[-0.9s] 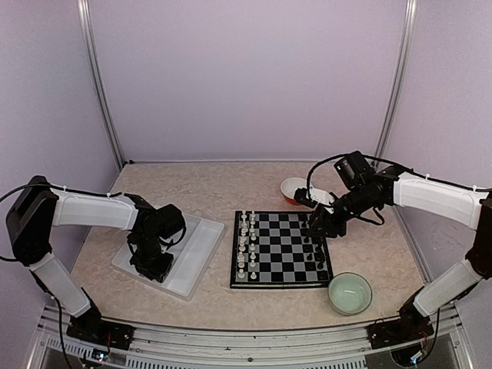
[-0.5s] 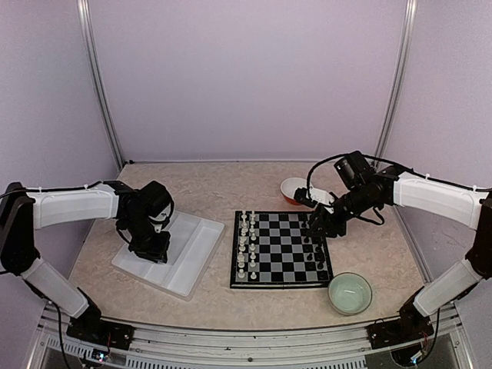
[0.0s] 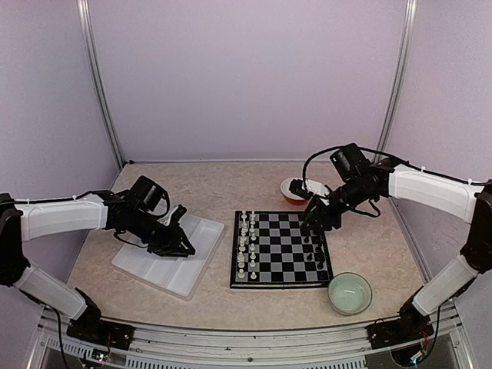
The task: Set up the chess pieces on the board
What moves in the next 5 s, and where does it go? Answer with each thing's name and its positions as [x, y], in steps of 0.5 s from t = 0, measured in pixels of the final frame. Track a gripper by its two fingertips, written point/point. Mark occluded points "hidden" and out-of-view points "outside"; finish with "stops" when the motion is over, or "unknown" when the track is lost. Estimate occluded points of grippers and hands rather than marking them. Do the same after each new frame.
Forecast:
black chess pawn: [192, 252] [219, 245] [233, 241] [251, 246] [269, 251] [285, 256] [288, 262] [292, 265] [296, 265] [307, 272] [311, 274]
robot's left gripper: [188, 254]/[193, 252] [218, 248]/[221, 244] [230, 243]/[231, 238] [232, 243]/[233, 238] [227, 247]/[229, 242] [211, 249]/[215, 244] [207, 246]/[211, 242] stops
robot's right gripper: [302, 227]/[304, 217] [257, 235]/[257, 224] [235, 246]/[233, 234] [232, 245]/[231, 238] [243, 247]/[243, 243] [286, 260]/[285, 257] [288, 270]/[288, 265] [287, 269]/[287, 262] [290, 265]/[290, 263] [308, 274]/[307, 272] [310, 275]/[309, 272]

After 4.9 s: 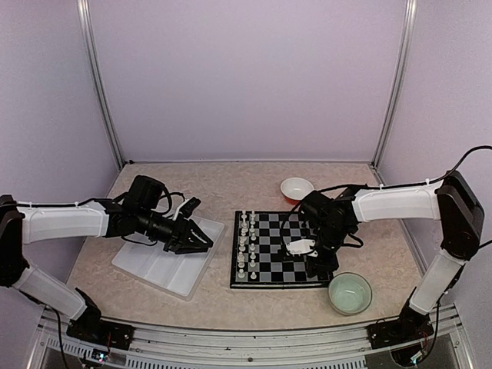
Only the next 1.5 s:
robot's left gripper: [207, 248]/[212, 244] [208, 246]/[212, 242] [189, 205]/[206, 198] [155, 177]/[181, 178]
robot's right gripper: [310, 275]/[309, 273] [309, 274]/[308, 267] [317, 222]/[318, 212] [364, 169]/[389, 154]

